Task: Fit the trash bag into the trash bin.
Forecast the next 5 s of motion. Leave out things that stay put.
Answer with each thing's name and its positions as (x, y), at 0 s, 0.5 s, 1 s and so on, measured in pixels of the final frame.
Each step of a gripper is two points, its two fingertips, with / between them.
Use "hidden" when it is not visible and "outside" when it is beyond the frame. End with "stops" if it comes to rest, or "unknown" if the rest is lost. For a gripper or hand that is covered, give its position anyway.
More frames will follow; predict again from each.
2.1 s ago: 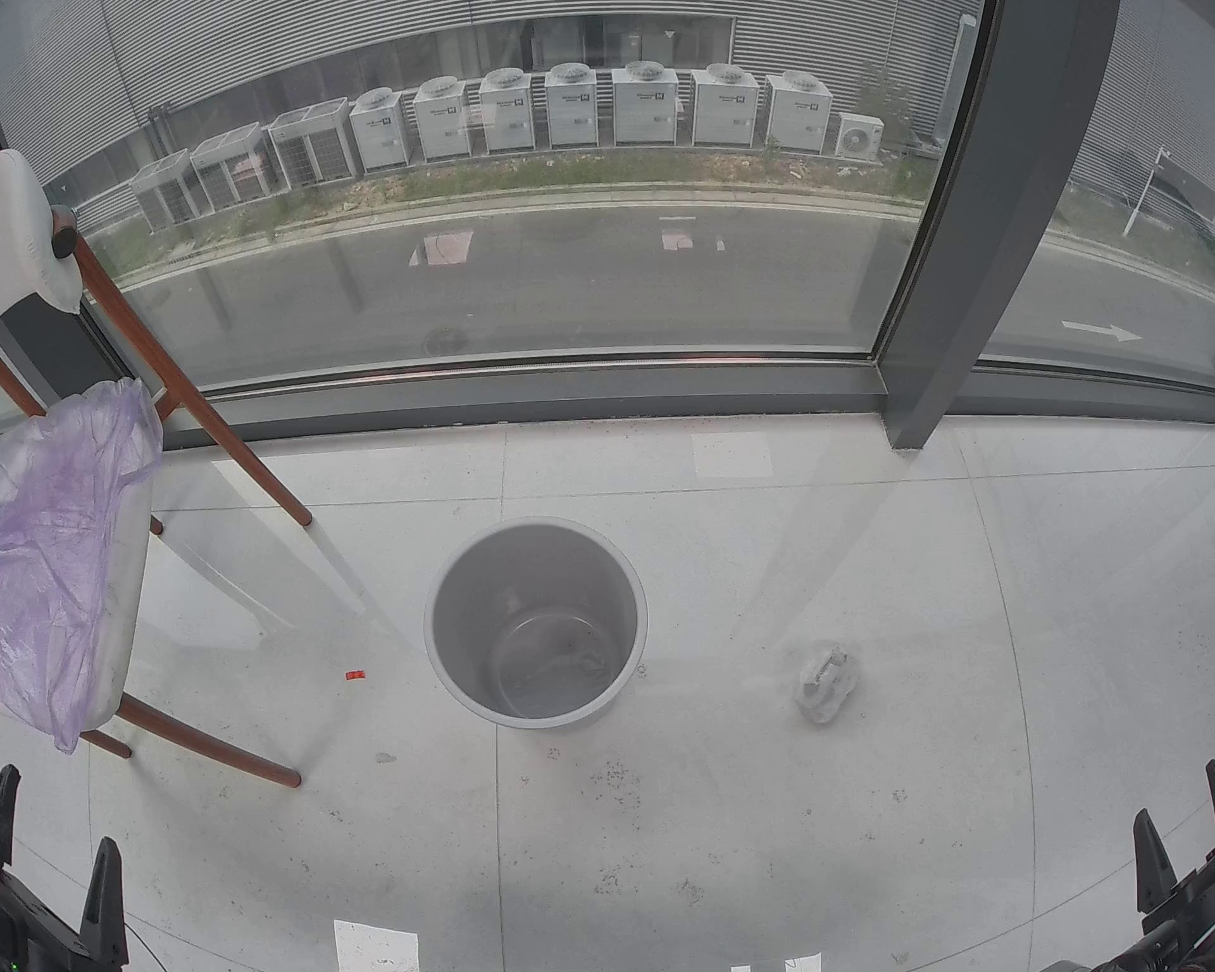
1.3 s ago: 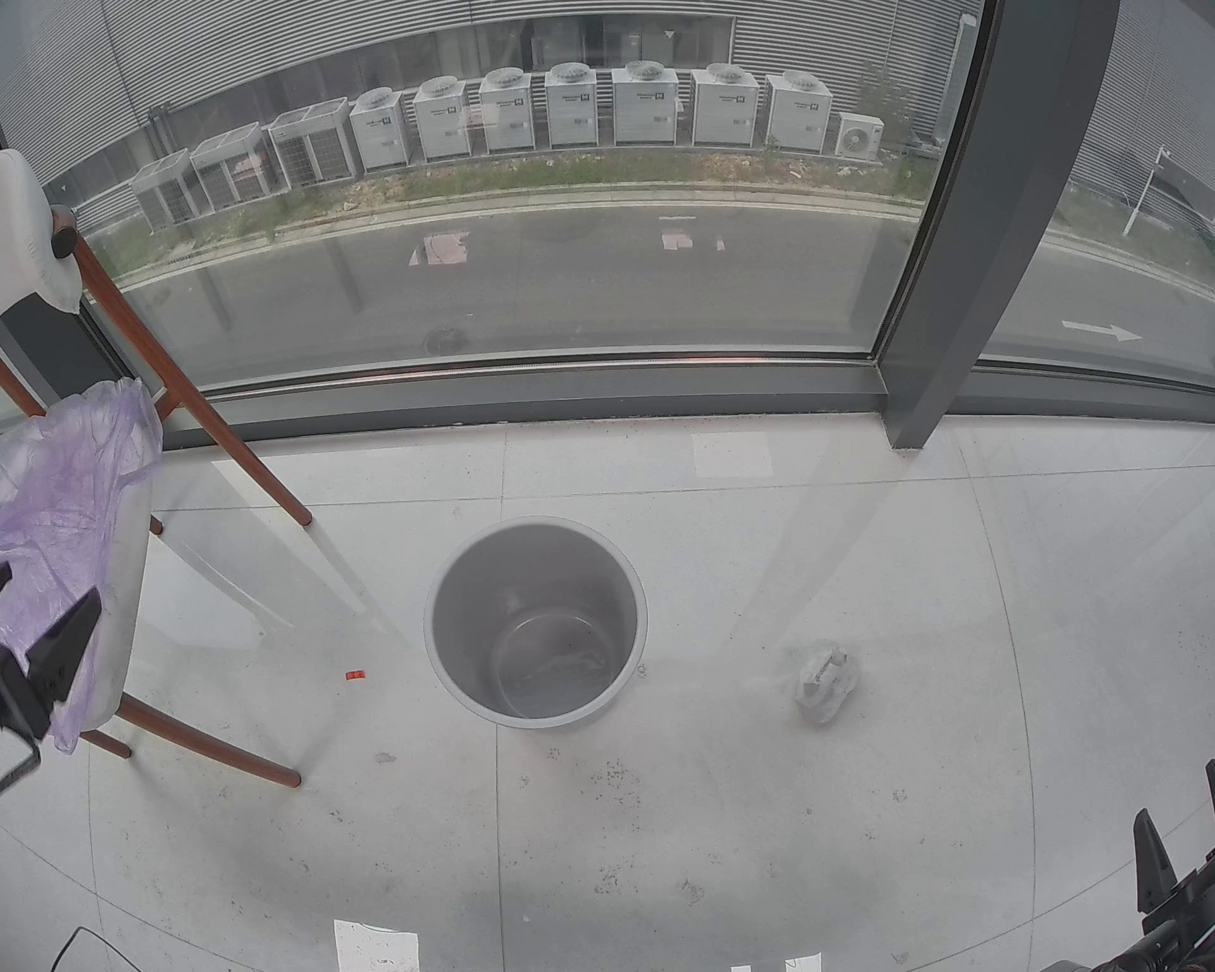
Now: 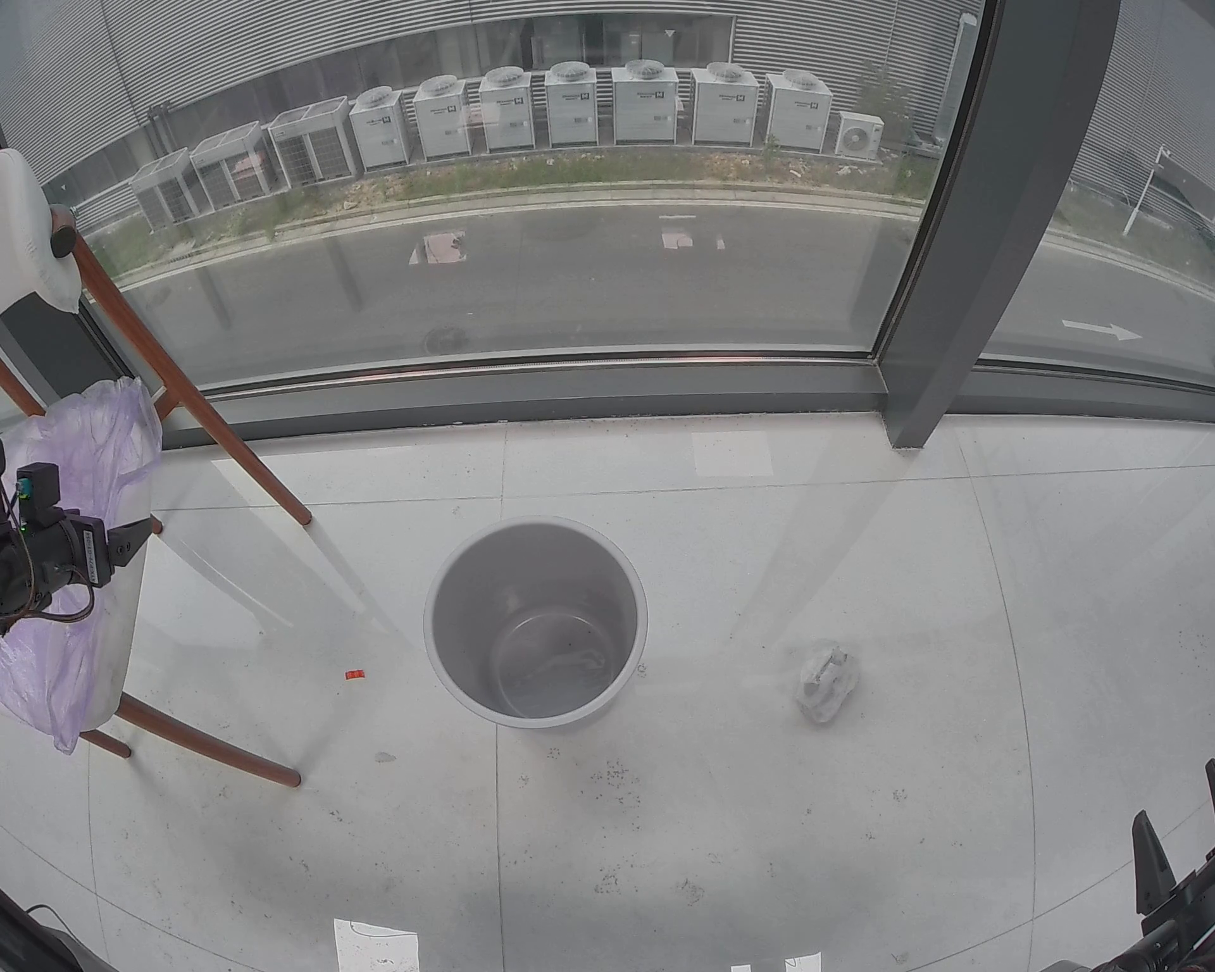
purple trash bag: (65, 541) (70, 541) (80, 534) (150, 525) (281, 530) (367, 559) (453, 588) (500, 601) (487, 591) (473, 581) (485, 595)
robot's left gripper: (79, 517)/(148, 526) (124, 545)/(137, 548) (110, 503)/(113, 503) (171, 471)/(174, 470) (384, 538)/(386, 540) (494, 534)/(496, 535) (482, 572)/(485, 573) (379, 571)/(383, 571) (392, 579)/(395, 579) (409, 470)/(413, 470) (510, 433)/(515, 435)
robot's right gripper: (1142, 813)/(1208, 768) (1141, 814)/(1208, 768) (1142, 813)/(1208, 768) (1142, 813)/(1208, 768) (1143, 812)/(1208, 768) (1143, 812)/(1208, 768) (1143, 812)/(1208, 768) (1142, 813)/(1208, 768) (1190, 763)/outside (1164, 538)/(1187, 558) (968, 496)/(1018, 535)

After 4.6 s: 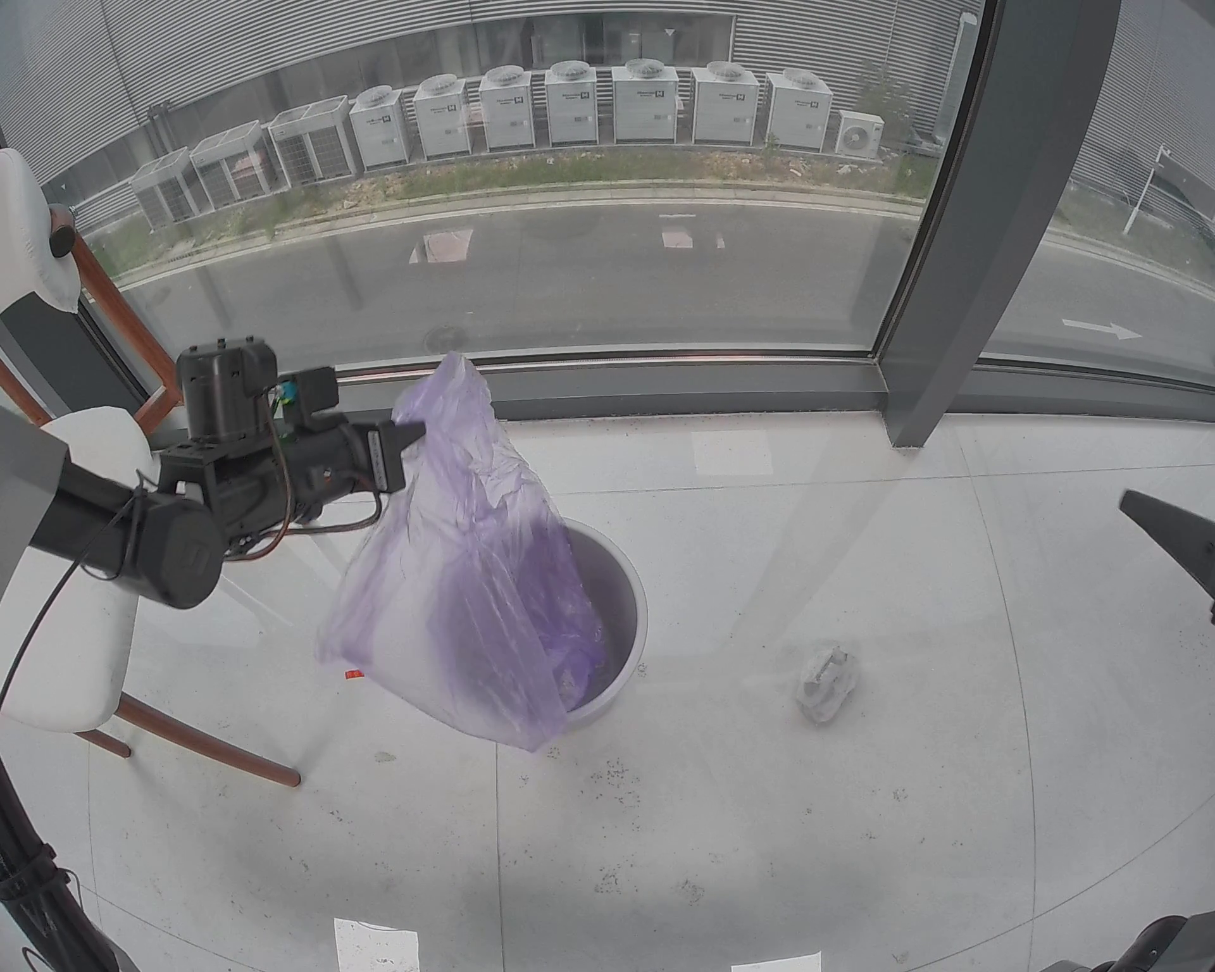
purple trash bag: (471, 579) (489, 599) (507, 619) (512, 623) (506, 623) (510, 624) (514, 623) (518, 619) (522, 611) stops
robot's left gripper: (420, 427)/(424, 427) (521, 463)/(524, 466) (526, 605)/(529, 610) (533, 610)/(536, 615) (528, 616)/(532, 621) (535, 616)/(539, 622) (532, 619)/(536, 624) (527, 613)/(531, 618) (530, 615)/(535, 619) (535, 580)/(540, 583) (524, 585)/(549, 600)
robot's right gripper: (1122, 500)/(1151, 530) (927, 514)/(984, 550) (716, 504)/(805, 547) (631, 506)/(726, 540) (606, 492)/(698, 525) (567, 511)/(662, 540) (595, 543)/(601, 545) (587, 504)/(591, 506) (595, 480)/(600, 482) (607, 508)/(611, 510) (614, 486)/(618, 488)

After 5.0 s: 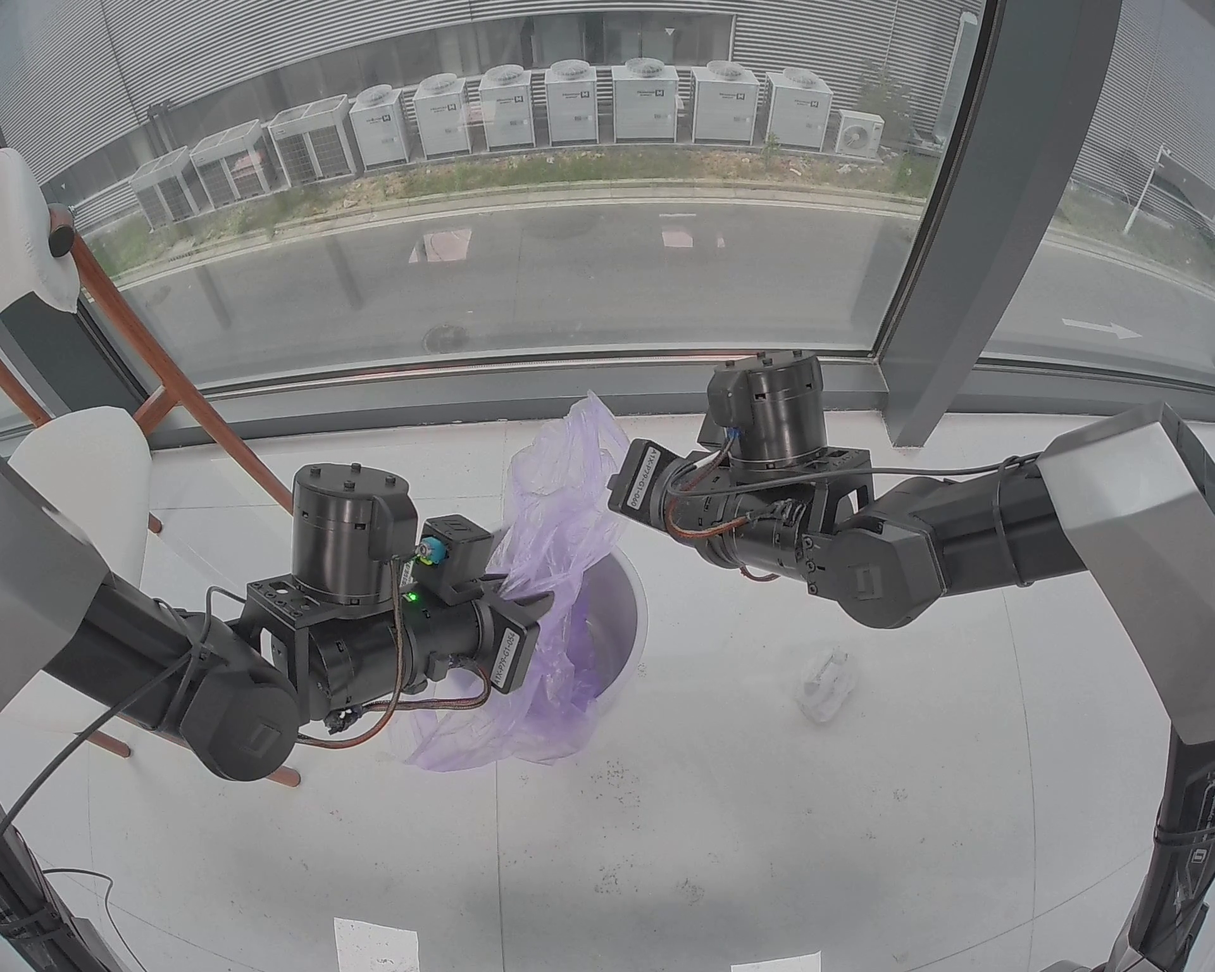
purple trash bag: (532, 609) (527, 608) (522, 606) (523, 608) (526, 618) (524, 649) (520, 661) (541, 647) (556, 677) (564, 688) (570, 670)
robot's left gripper: (524, 585)/(549, 600) (461, 531)/(565, 571) (387, 543)/(485, 573) (436, 570)/(447, 573) (422, 573)/(427, 574) (414, 582)/(419, 583) (381, 552)/(385, 552) (432, 548)/(437, 548) (427, 621)/(432, 621) (417, 633)/(422, 633) (437, 592)/(441, 592)
robot's right gripper: (614, 486)/(618, 488) (613, 497)/(617, 499) (614, 511)/(618, 513) (617, 542)/(621, 543) (662, 597)/(666, 597) (671, 638)/(675, 638) (699, 657)/(703, 658) (711, 609)/(715, 610) (733, 673)/(737, 672) (733, 685)/(737, 685) (718, 634)/(721, 634)

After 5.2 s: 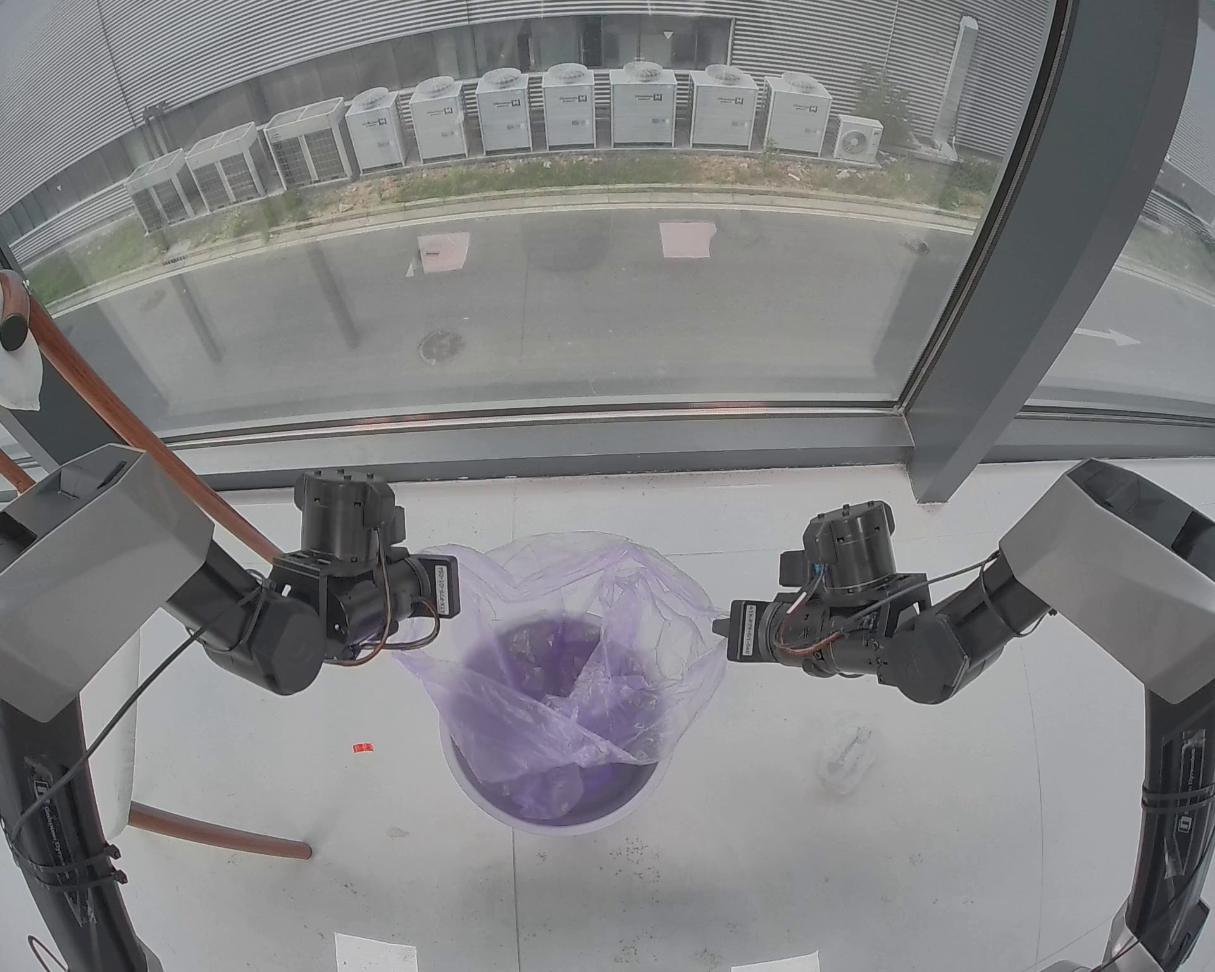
purple trash bag: (573, 659) (573, 668) (572, 675) (565, 675) (564, 688) (562, 698) (559, 699) (562, 697) (547, 697) (537, 697) (535, 697)
robot's left gripper: (436, 568)/(440, 568) (422, 581)/(426, 581) (419, 625)/(423, 624) (424, 631)/(428, 631) (420, 651)/(424, 651) (416, 688)/(419, 687) (419, 694)/(423, 693) (406, 699)/(411, 698) (364, 752)/(429, 711) (340, 793)/(401, 746) (354, 751)/(409, 696)
robot's right gripper: (717, 627)/(720, 628) (735, 608)/(738, 609) (729, 654)/(733, 654) (708, 643)/(711, 643) (710, 669)/(714, 669) (717, 720)/(721, 720) (708, 728)/(737, 725) (730, 685)/(804, 697) (673, 667)/(749, 699) (609, 657)/(688, 706) (602, 652)/(662, 702)

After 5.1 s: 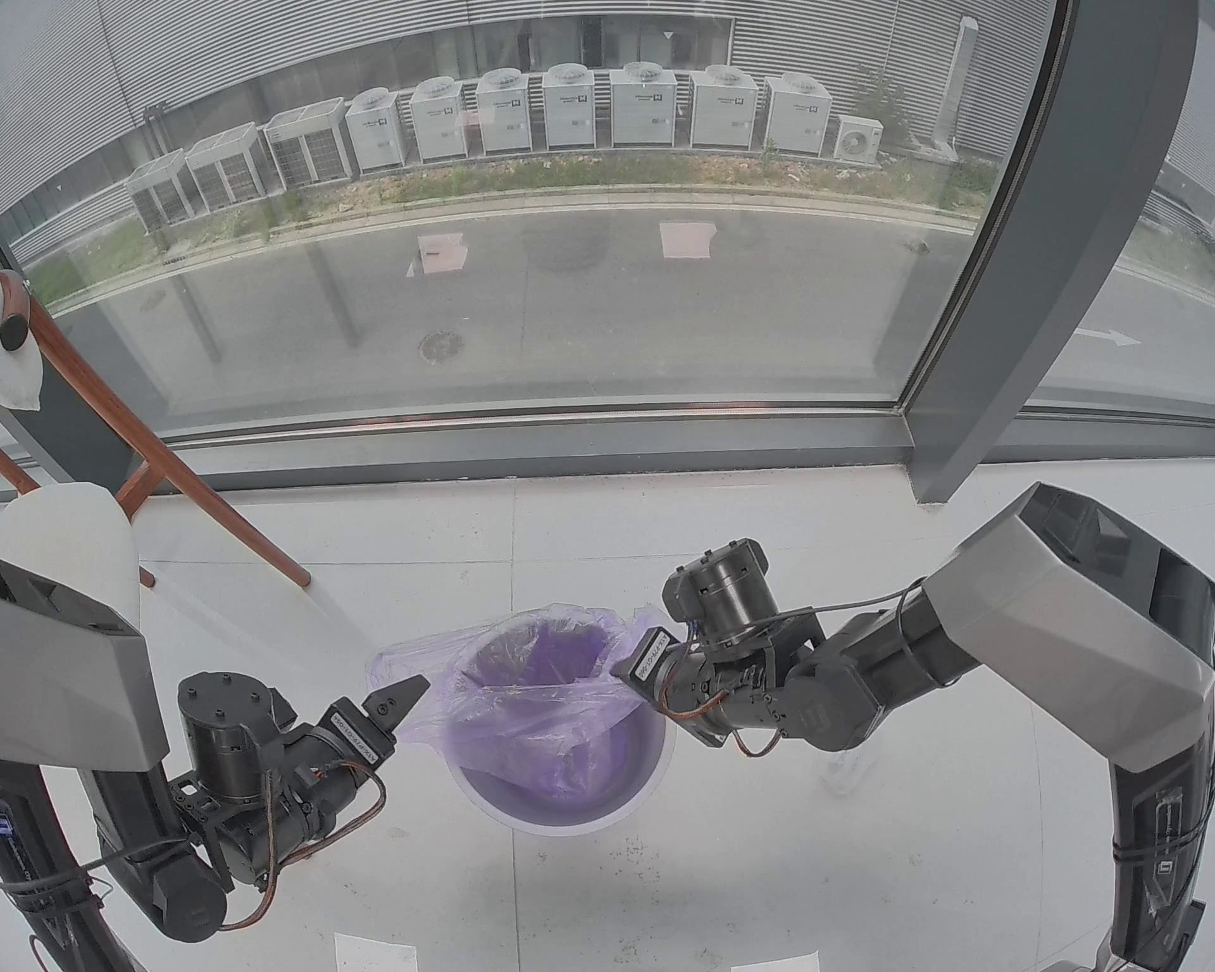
purple trash bag: (535, 697) (558, 727) (555, 733) (551, 738) (549, 744) (552, 752) (554, 760) (556, 764) (557, 752) stops
robot's left gripper: (372, 749)/(424, 689) (455, 798)/(505, 734) (473, 867)/(538, 817) (475, 842)/(551, 808) (452, 793)/(467, 785) (431, 838)/(434, 837) (436, 863)/(440, 862) (430, 876)/(435, 876) (433, 860)/(439, 861) (376, 861)/(467, 870) (360, 769)/(436, 735)
robot's right gripper: (616, 675)/(652, 704) (633, 850)/(637, 851) (617, 909)/(634, 908) (550, 898)/(654, 893) (553, 897)/(656, 893) (642, 782)/(733, 805) (696, 787)/(786, 796) (704, 813)/(792, 799) (712, 794)/(797, 780) (704, 768)/(788, 759) (716, 728)/(796, 740)

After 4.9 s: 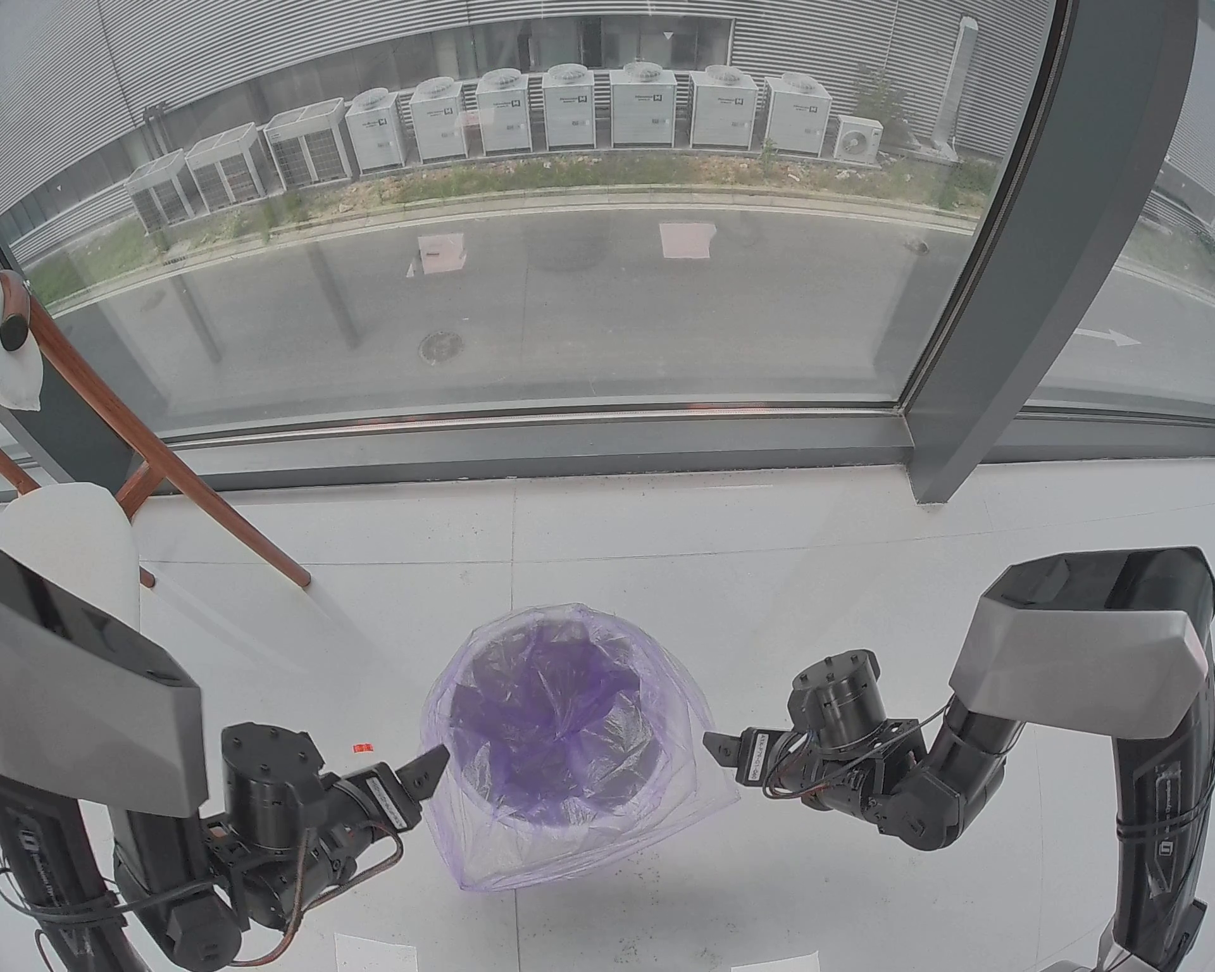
purple trash bag: (566, 750) (566, 750) (566, 750) (564, 748) (559, 745) (551, 727) (552, 697) (551, 704) (551, 711) (551, 713) (551, 646)
robot's left gripper: (360, 784)/(440, 756) (350, 690)/(410, 641) (360, 760)/(444, 750) (324, 781)/(405, 781) (315, 789)/(394, 784) (291, 705)/(371, 684) (273, 694)/(350, 666) (271, 632)/(352, 610) (265, 603)/(347, 578) (274, 613)/(348, 574) (268, 604)/(342, 562)
robot's right gripper: (711, 738)/(792, 746) (838, 680)/(908, 696) (827, 689)/(899, 703) (815, 702)/(888, 713) (819, 706)/(892, 717) (843, 692)/(913, 707) (857, 658)/(925, 675) (845, 628)/(912, 645) (826, 674)/(893, 684) (822, 667)/(890, 680) (811, 656)/(877, 667)

